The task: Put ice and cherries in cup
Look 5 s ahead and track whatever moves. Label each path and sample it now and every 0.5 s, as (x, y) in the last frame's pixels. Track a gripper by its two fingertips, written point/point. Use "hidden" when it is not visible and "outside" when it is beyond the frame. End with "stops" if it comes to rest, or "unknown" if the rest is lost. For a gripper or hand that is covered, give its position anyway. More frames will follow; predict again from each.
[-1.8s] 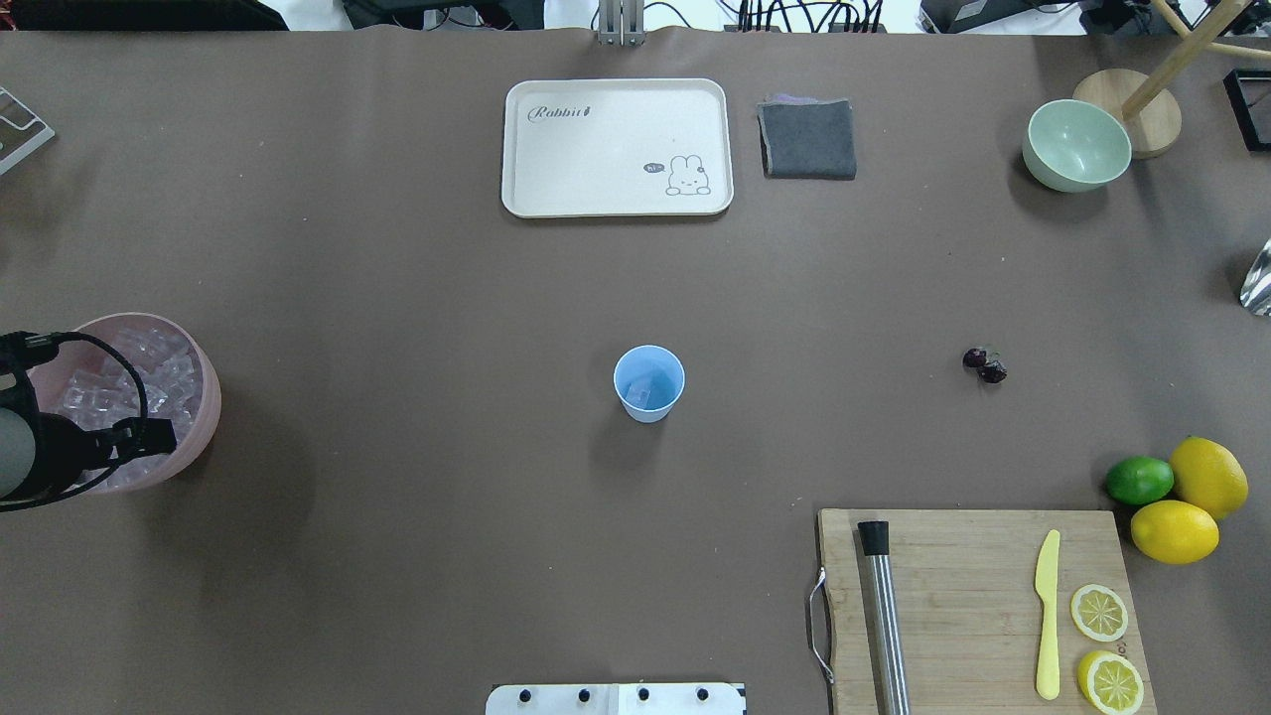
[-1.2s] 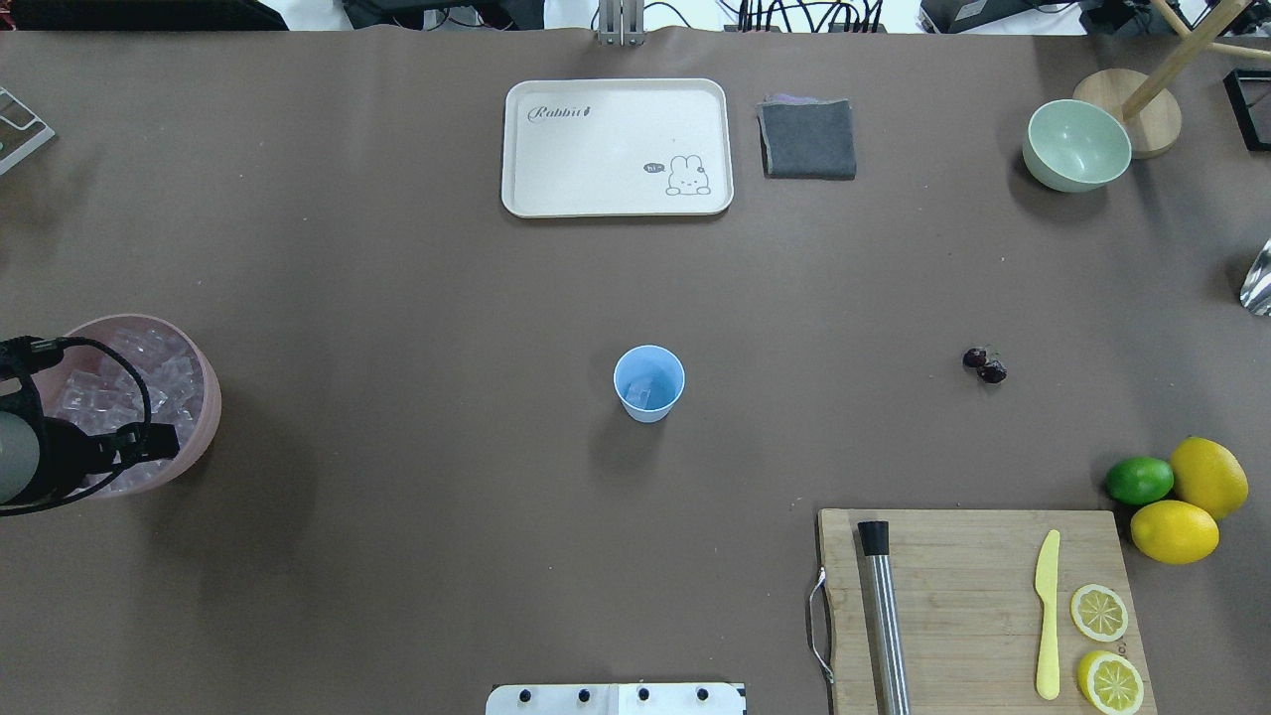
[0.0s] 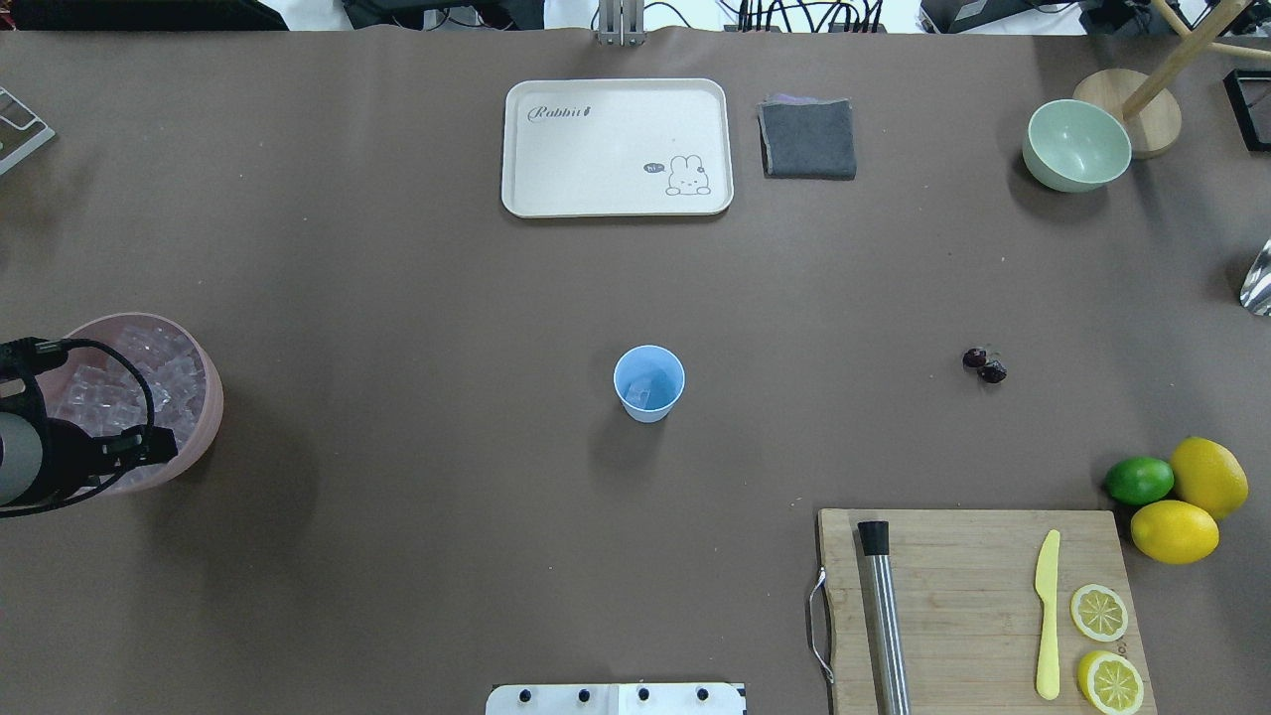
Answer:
clear ice cube: hidden hidden hidden hidden (108, 452) (111, 413) (180, 349) (292, 302) (483, 322) (618, 362) hidden
robot's left gripper: (103, 475)/(172, 455) (108, 474)/(169, 456) (109, 473)/(170, 456) (107, 468)/(169, 452) (85, 448)/(147, 434) (75, 422)/(137, 406) (150, 347)/(212, 330) (291, 297)/(355, 279) (465, 320)/(527, 302) (581, 361)/(643, 343) (625, 363)/(683, 346)

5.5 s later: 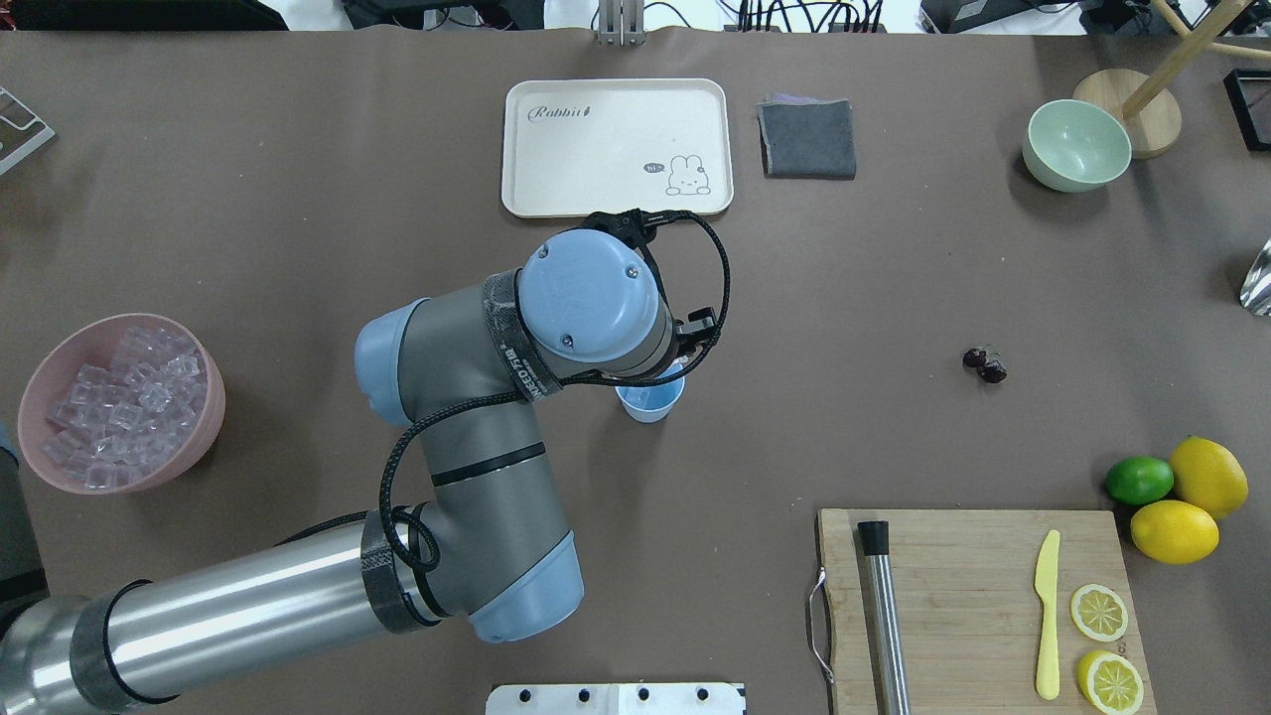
robot's left gripper: (627, 363)/(684, 347) (608, 369)/(681, 348) (598, 362)/(676, 341) (479, 274)/(567, 267) (364, 169)/(458, 165) (314, 108)/(412, 102) (291, 82)/(391, 75) stops
robot's right gripper: outside outside outside outside (1202, 244)/outside (1046, 303)/(1108, 281) (996, 341)/(1057, 318) (963, 352)/(1020, 327) (972, 354)/(1022, 333) (980, 342)/(991, 338) (986, 324)/(986, 324)

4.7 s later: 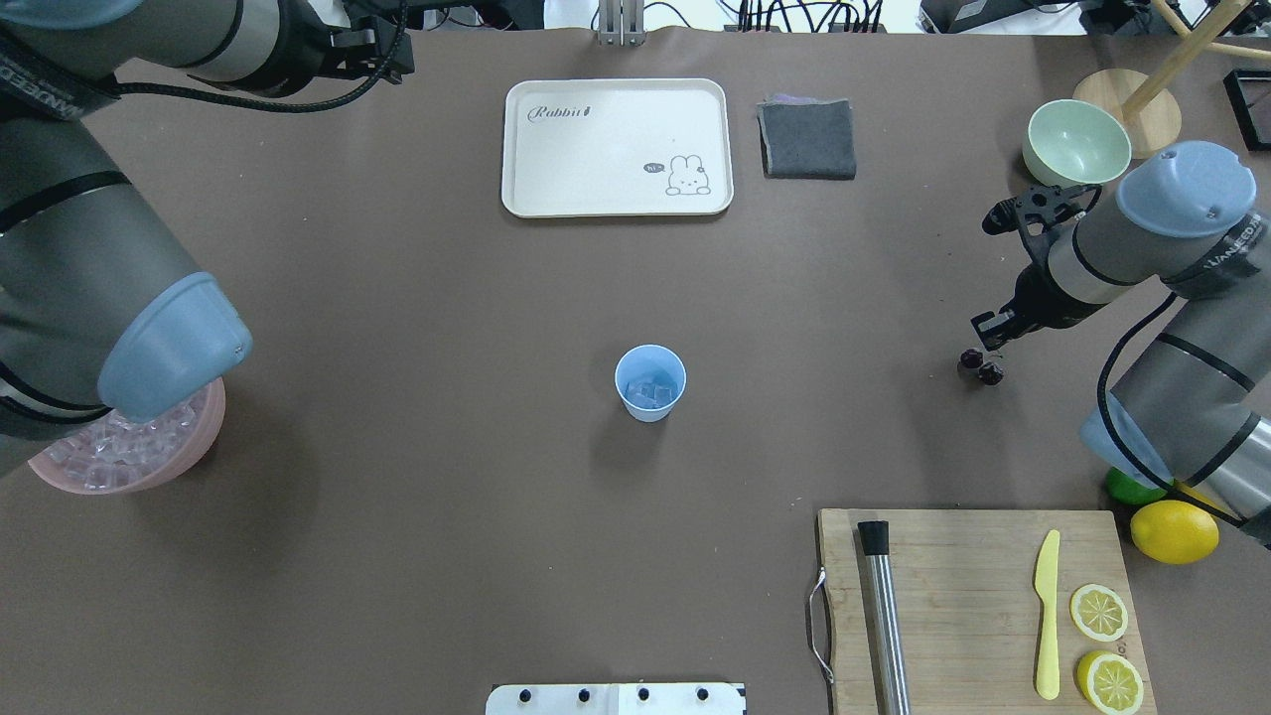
pair of dark cherries: (979, 365) (937, 327) (832, 300) (699, 323) (678, 353) (662, 373) (653, 374) (649, 383) stops
robot's left gripper: (292, 80)/(392, 72) (289, 77)/(389, 69) (210, 68)/(311, 76) (50, 73)/(150, 97) outside/(24, 105) outside outside outside outside outside outside
robot's right gripper: (987, 340)/(987, 340) (977, 306)/(977, 306) (847, 261)/(847, 261) (715, 294)/(715, 294) (682, 337)/(682, 336) (670, 346)/(670, 346) (662, 347)/(662, 347) (647, 337)/(688, 334) (741, 285)/(824, 285) (1007, 254)/(1086, 244) (1259, 250)/outside

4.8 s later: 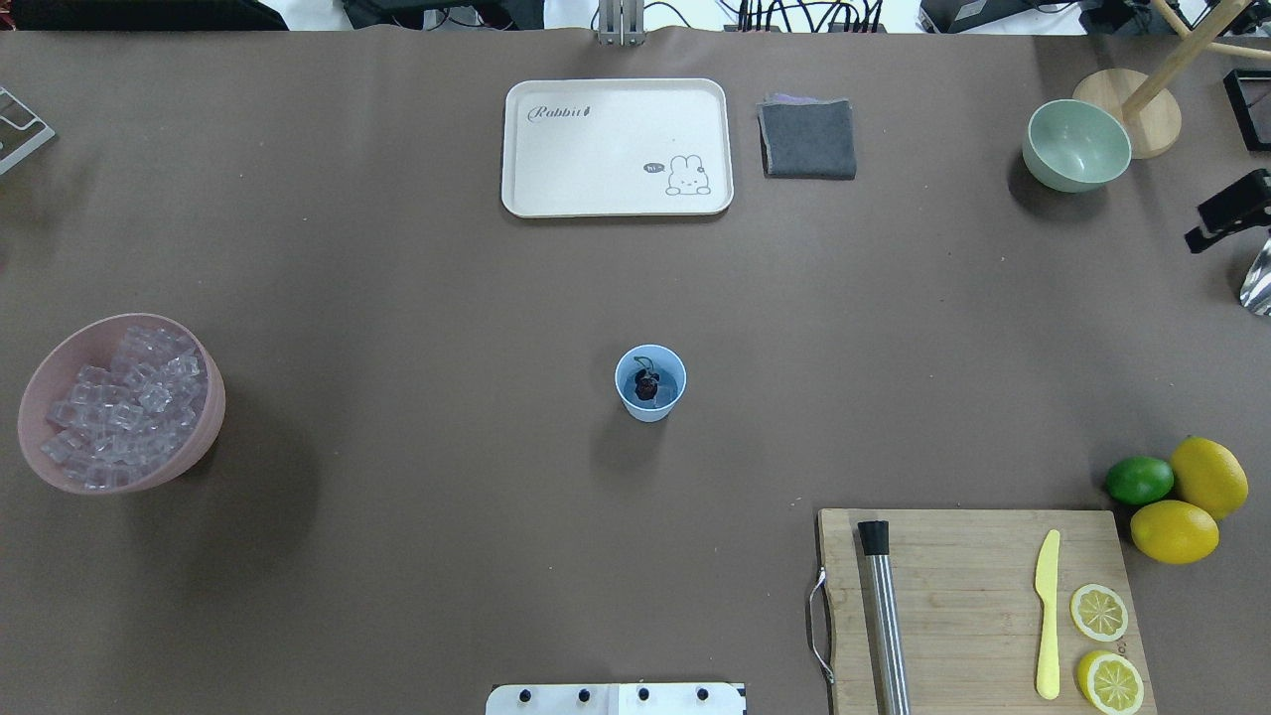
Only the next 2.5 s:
robot's right gripper: (1182, 243)/(1259, 236) outside outside stops

